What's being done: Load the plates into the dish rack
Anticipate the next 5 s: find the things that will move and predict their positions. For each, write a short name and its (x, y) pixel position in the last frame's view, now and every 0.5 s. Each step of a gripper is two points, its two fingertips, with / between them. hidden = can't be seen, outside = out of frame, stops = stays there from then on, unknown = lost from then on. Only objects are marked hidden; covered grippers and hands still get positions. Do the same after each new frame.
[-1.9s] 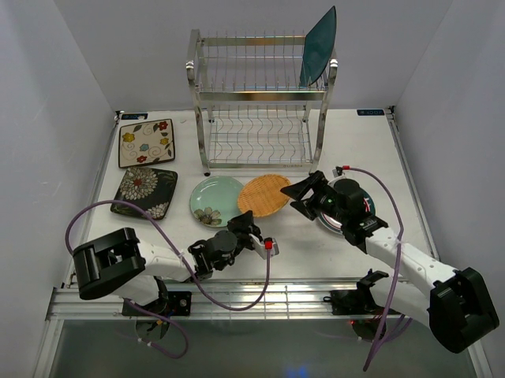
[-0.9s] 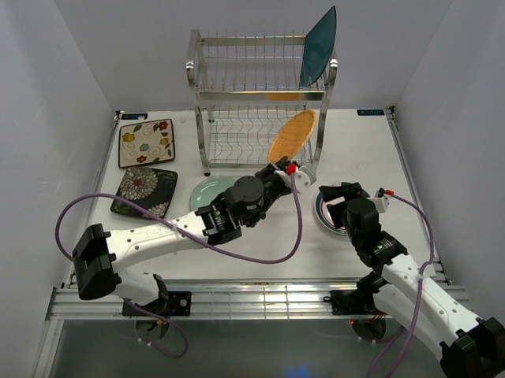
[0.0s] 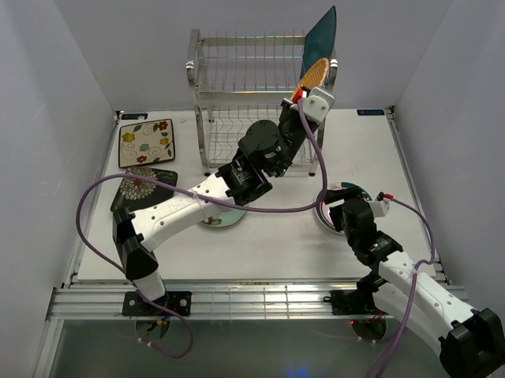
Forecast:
orange woven plate: (309, 83) (317, 43) (319, 40) (316, 33) (307, 31) (303, 36) (308, 32) (308, 31) (304, 36) (304, 43) (305, 50)
robot's left gripper: (317, 91)/(319, 92) (320, 53)/(323, 55) (320, 45)/(323, 46) (317, 43)/(320, 44) (299, 31)/(302, 31) (302, 37)/(305, 37) (314, 37)/(316, 37) (314, 37)/(316, 37) (306, 40)/(309, 41) (293, 42)/(296, 43) (278, 43)/(307, 48)
robot's right gripper: (324, 191)/(331, 208) (325, 190)/(332, 207) (325, 190)/(331, 207) (325, 190)/(332, 207) (321, 181)/(329, 199) stops

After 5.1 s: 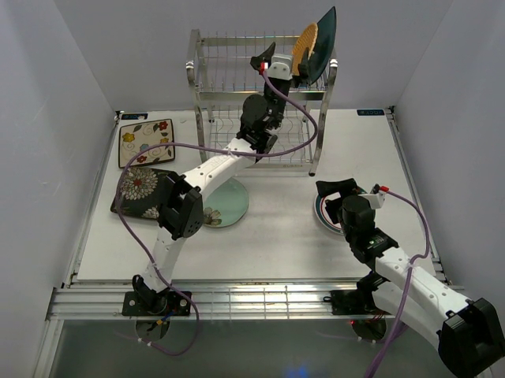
mint green flower plate: (219, 202) (219, 202) (219, 202) (219, 202) (219, 202) (219, 202) (219, 202) (219, 201) (217, 196) (219, 191) (236, 200)
robot's left gripper: (276, 43)/(306, 48) (222, 64)/(258, 75) (224, 148)/(249, 165) (238, 170)/(255, 191) (249, 178)/(261, 201) (243, 185)/(252, 207) (237, 194)/(246, 217) (229, 200)/(234, 222) (230, 208)/(232, 216) (231, 210)/(231, 210) (244, 214)/(244, 214)
robot's right gripper: (318, 182)/(326, 199) (313, 181)/(323, 197) (305, 184)/(318, 195) (308, 188)/(325, 196) stops

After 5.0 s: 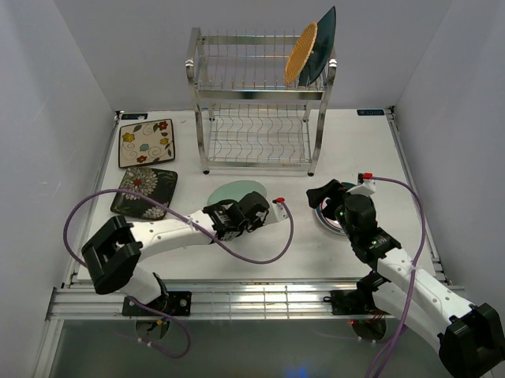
mint green flower plate: (237, 201) (247, 194) (243, 163) (249, 109) (260, 72) (288, 37) (280, 20) (281, 17) (285, 24) (282, 30) (282, 36)
robot's left gripper: (245, 214)/(245, 214) (252, 214)/(252, 214) (249, 183)/(249, 183) (254, 133)/(254, 133) (264, 103)/(264, 103) (297, 61)/(297, 61) (288, 37)/(288, 37) (282, 34)/(282, 34) (284, 33)/(284, 33) (282, 44)/(282, 44) (283, 45)/(283, 45)

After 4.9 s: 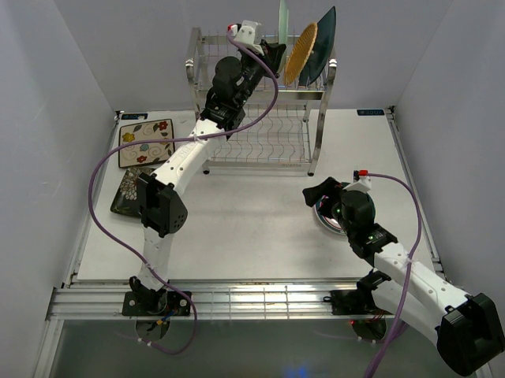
mint green flower plate: (282, 35) (282, 40) (278, 44) (279, 44) (288, 46) stops
robot's left gripper: (283, 44)/(283, 44) (282, 51)/(282, 51) (275, 48)/(290, 53) (273, 44)/(292, 51) (299, 45)/(318, 55) (294, 36)/(317, 48) (233, 78)/(262, 97) (229, 145)/(252, 170) (250, 178)/(263, 205) (260, 187)/(271, 215) (259, 186)/(270, 213)
robot's right gripper: (304, 190)/(322, 199) (304, 190)/(321, 199) (304, 190)/(321, 199) (303, 190)/(321, 199) (304, 190)/(321, 199) (304, 189)/(321, 198) (305, 190)/(323, 197) (314, 189)/(331, 200) (341, 197)/(352, 217) (345, 197)/(362, 209) (335, 196)/(337, 197)

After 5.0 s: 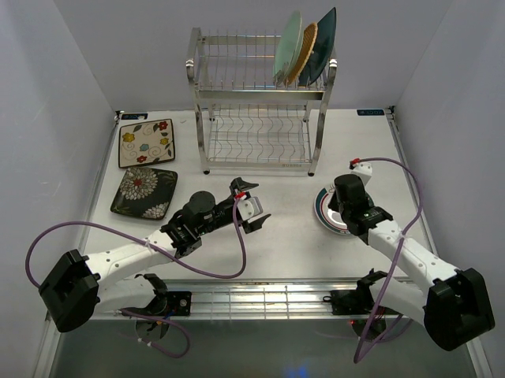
white plate with teal and red rim: (345, 209) (345, 209) (335, 206) (324, 205) (317, 204) (318, 204) (318, 204) (317, 204) (312, 203) (307, 203) (295, 202)
robot's left gripper: (259, 186)/(270, 213) (258, 185)/(270, 213) (258, 185)/(270, 212) (257, 184)/(269, 211) (258, 184)/(269, 211) (261, 191)/(271, 217) (262, 192)/(272, 218) (265, 194)/(274, 220) (265, 194)/(275, 219) (270, 206)/(275, 230) (270, 209)/(274, 229)
robot's right gripper: (335, 196)/(337, 197) (327, 200)/(327, 200) (312, 199)/(312, 199) (288, 199)/(289, 199) (291, 192)/(294, 191) (317, 188)/(331, 190) (330, 192)/(352, 200) (331, 191)/(351, 200) (321, 190)/(339, 199) (317, 191)/(334, 198) (316, 195)/(324, 198)

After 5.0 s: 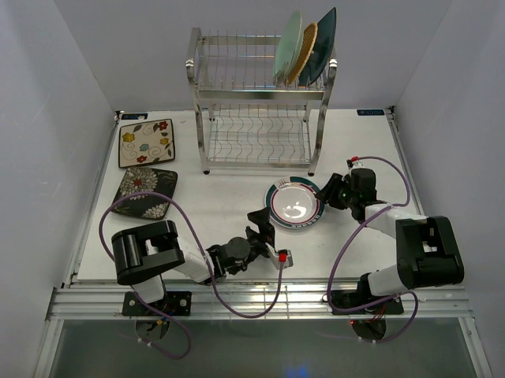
white plate with teal and red rim: (294, 202) (293, 202) (289, 201) (286, 201) (283, 202) (279, 203) (276, 206) stops
robot's left gripper: (270, 208)/(274, 229) (271, 211)/(274, 231) (270, 211)/(273, 232) (272, 213)/(274, 234) (277, 222)/(279, 245) (280, 225)/(281, 243) (280, 226)/(281, 238) (278, 227)/(278, 227) (277, 227)/(277, 227) stops
robot's right gripper: (316, 195)/(324, 198) (313, 196)/(321, 198) (312, 194)/(313, 194) (311, 192)/(311, 192) (307, 195)/(308, 196) (305, 196)/(305, 196) (300, 199)/(301, 199) (300, 199)/(300, 200) (293, 197)/(297, 199) (292, 196)/(296, 197) (290, 194)/(294, 196)

